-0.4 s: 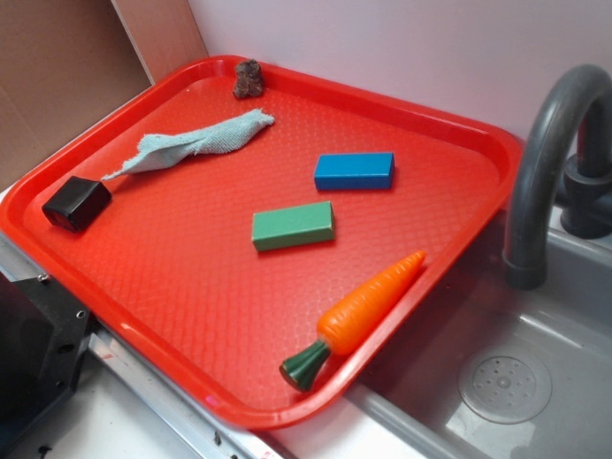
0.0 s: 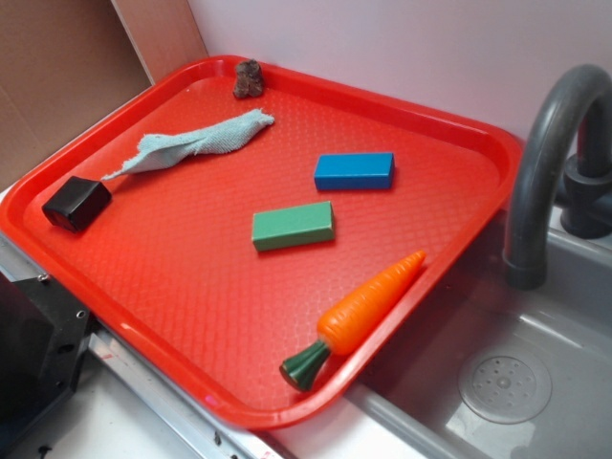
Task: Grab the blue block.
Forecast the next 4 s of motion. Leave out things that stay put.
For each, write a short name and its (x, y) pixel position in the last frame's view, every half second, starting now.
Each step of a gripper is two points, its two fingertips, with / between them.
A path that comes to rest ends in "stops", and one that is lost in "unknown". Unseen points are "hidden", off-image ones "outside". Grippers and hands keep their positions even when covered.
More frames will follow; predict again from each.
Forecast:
blue block: (355, 171) (355, 171) (355, 171) (355, 171) (355, 171) (356, 170) (345, 156) (307, 129) (285, 113)
green block: (293, 227) (293, 227) (293, 227) (293, 227) (293, 227) (293, 227) (285, 232) (264, 244) (252, 251)
robot's right gripper: outside outside/(122, 29) (243, 36)/(250, 76) (316, 69)/(326, 111) (349, 111)/(349, 152) (352, 149)/(349, 189) (376, 161)/(372, 199) (371, 166)/(368, 198) (232, 66)/(254, 85)

